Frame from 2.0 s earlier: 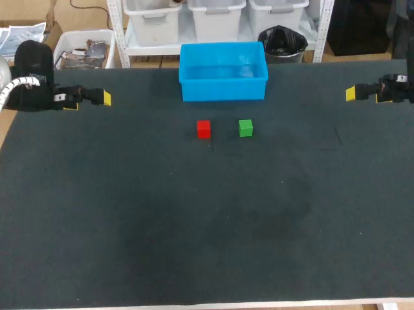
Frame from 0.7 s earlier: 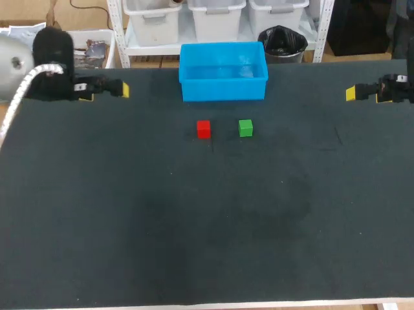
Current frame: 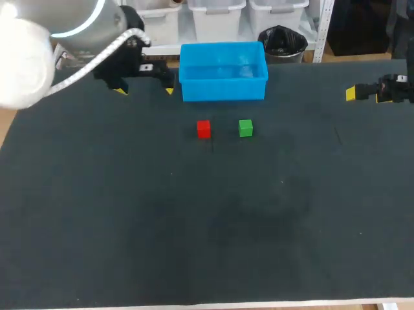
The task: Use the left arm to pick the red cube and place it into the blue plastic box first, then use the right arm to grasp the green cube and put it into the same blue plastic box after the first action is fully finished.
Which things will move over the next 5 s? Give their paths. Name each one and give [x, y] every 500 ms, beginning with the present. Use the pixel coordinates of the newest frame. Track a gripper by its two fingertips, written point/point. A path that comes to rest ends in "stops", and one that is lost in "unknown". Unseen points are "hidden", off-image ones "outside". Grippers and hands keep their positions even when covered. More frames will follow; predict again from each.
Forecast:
robot's left gripper: [125, 90]/[166, 90] [144, 92]/[186, 91] [161, 93]/[202, 90] [173, 90]/[213, 87] [178, 90]/[218, 87] [179, 90]/[218, 87] [177, 95]/[216, 92] [179, 111]/[217, 108] [182, 119]/[219, 117] [179, 130]/[214, 127] [184, 135]/[211, 133]

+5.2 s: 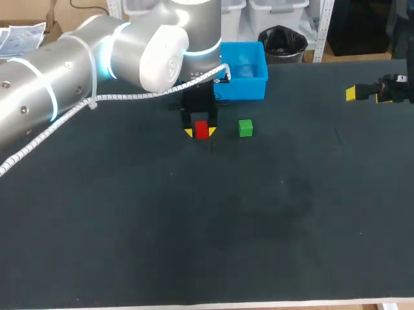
red cube: [202, 130] [204, 118] [203, 98] [202, 77] [203, 66] [205, 54] [205, 45] [206, 62] [220, 78] [224, 81] [224, 81]
robot's left gripper: [190, 135]/[207, 134] [196, 123]/[209, 122] [193, 104]/[205, 104] [194, 82]/[207, 81] [198, 64]/[210, 62] [201, 51]/[212, 48] [202, 50]/[212, 45] [198, 59]/[209, 53] [192, 62]/[220, 49] [191, 55]/[221, 46] [180, 58]/[210, 53]

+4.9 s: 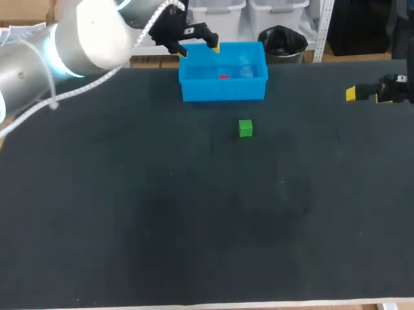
robot's left gripper: [185, 55]/[215, 51] [169, 78]/[196, 77] [164, 96]/[189, 101] [156, 107]/[179, 118] [153, 111]/[174, 123] stops
robot's right gripper: [348, 96]/[377, 98] [348, 96]/[377, 98] [348, 96]/[377, 98] [348, 96]/[377, 98] [348, 96]/[377, 98] [348, 96]/[377, 98] [347, 96]/[375, 98] [326, 100]/[354, 100] [291, 84]/[321, 85] [260, 77]/[293, 79] [250, 77]/[285, 78]

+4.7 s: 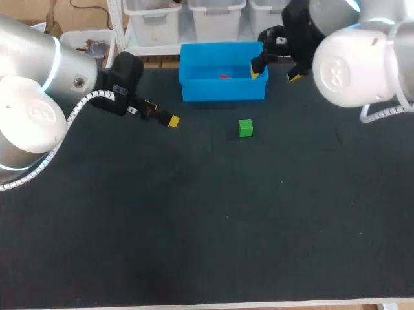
robot's right gripper: [255, 76]/[289, 78] [245, 79]/[282, 79] [233, 81]/[271, 78] [226, 84]/[265, 83] [225, 88]/[264, 86] [223, 89]/[261, 86] [223, 89]/[262, 86] [224, 89]/[262, 86] [229, 99]/[266, 95] [224, 102]/[261, 99] [227, 118]/[263, 115]

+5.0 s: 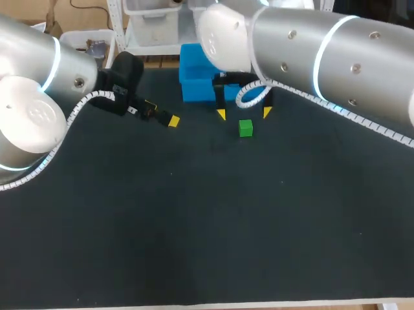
green cube: [245, 128] [245, 128] [245, 128] [245, 128] [245, 128] [250, 122] [255, 114] [259, 97] [260, 81] [260, 65] [258, 51]
robot's right gripper: [227, 118]/[263, 115] [230, 126]/[265, 124] [231, 128]/[265, 126] [230, 130]/[264, 128] [241, 131]/[253, 130] [247, 125]/[259, 124] [250, 119]/[263, 117] [255, 99]/[267, 98] [254, 77]/[266, 75] [255, 65]/[268, 63] [252, 53]/[264, 52]

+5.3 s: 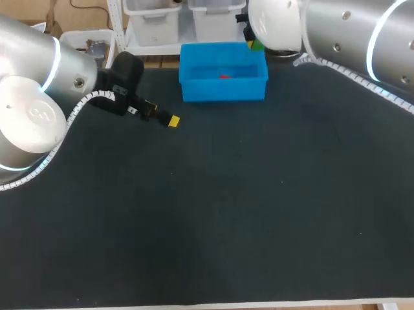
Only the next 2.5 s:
robot's right gripper: [251, 46]/[263, 44] [247, 38]/[258, 36] [248, 40]/[258, 39] [244, 46]/[253, 45] [236, 47]/[250, 46] [231, 34]/[257, 33]

